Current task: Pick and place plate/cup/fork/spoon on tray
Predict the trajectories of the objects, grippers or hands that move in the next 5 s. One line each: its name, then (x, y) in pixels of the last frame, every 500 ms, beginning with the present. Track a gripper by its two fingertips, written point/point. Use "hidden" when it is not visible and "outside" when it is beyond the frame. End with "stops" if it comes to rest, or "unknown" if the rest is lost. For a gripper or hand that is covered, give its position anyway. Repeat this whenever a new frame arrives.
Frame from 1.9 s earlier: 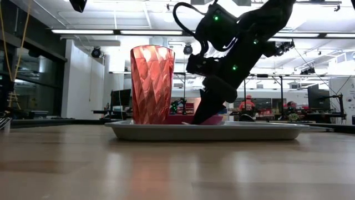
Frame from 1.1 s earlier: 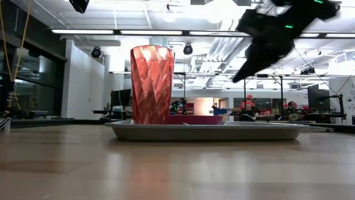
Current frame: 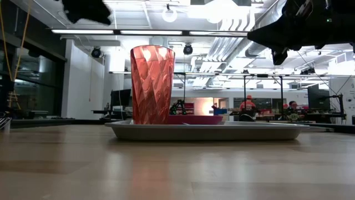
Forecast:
fork with wooden handle: (3, 123) (3, 123) (3, 123) (2, 121) (26, 66) (59, 24) (132, 33) (206, 41) (212, 38) (215, 38) (226, 46)
robot's left gripper: (109, 22)/(108, 14) outside outside outside outside outside outside (207, 37)/(207, 37) (216, 32)/(216, 32) (211, 36)/(214, 36) (189, 3)/(196, 0)
robot's right gripper: (247, 35)/(247, 35) (247, 40)/(247, 40) (248, 47)/(248, 47) (248, 50)/(248, 50) (248, 51)/(248, 51) (253, 26)/(252, 26) outside outside/(224, 1) (221, 14)/(226, 21) (225, 18)/(225, 19) (238, 16)/(238, 16)

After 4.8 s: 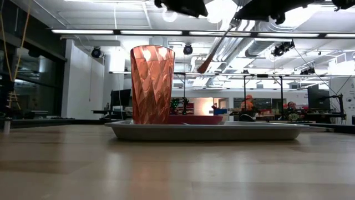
fork with wooden handle: (221, 38) (235, 58) (249, 78) (249, 98) (249, 99) (249, 99) (249, 99) (248, 98) (246, 97) (249, 99) (250, 102)
gray tray: (207, 131) (207, 131) (207, 131) (207, 131) (209, 131) (209, 131) (209, 131) (209, 131) (209, 131) (214, 131) (218, 131)
red faceted cup: (153, 88) (153, 88) (153, 88) (153, 88) (154, 88) (154, 88) (154, 88) (154, 88) (154, 88) (158, 88) (160, 87)
robot's left gripper: (198, 16)/(206, 16) outside outside outside outside outside outside outside outside outside outside
robot's right gripper: (234, 16)/(234, 16) (240, 31)/(240, 31) (218, 49)/(218, 49) (220, 77)/(220, 77) (219, 79)/(219, 79) (219, 79)/(219, 79) (219, 79)/(219, 79) (218, 77)/(218, 77) (218, 76)/(218, 76) (212, 75)/(212, 75) (213, 86)/(213, 86)

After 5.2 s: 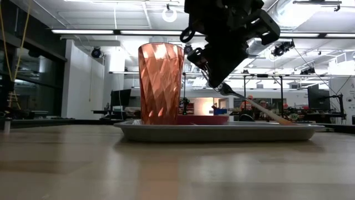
robot's left gripper: outside outside outside outside (130, 9)/(126, 0) (118, 45)/(114, 36) (110, 41)/(108, 36) (101, 55)/(101, 55) (99, 50)/(99, 50) (96, 45)/(96, 45) (94, 51)/(94, 51)
robot's right gripper: (214, 86)/(214, 86) (216, 86)/(212, 87) (247, 94)/(241, 97) (289, 97)/(283, 101) (271, 37)/(266, 41) (273, 31)/(268, 36) (270, 34)/(266, 38) (273, 33)/(269, 37) (282, 19)/(281, 20) (272, 44)/(272, 44) (283, 41)/(283, 41)

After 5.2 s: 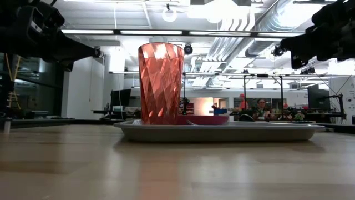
robot's left gripper: (93, 52)/(93, 52) (94, 57)/(94, 57) (94, 57)/(94, 57) (91, 66)/(91, 66) (90, 61)/(90, 61) (88, 41)/(88, 41) stops

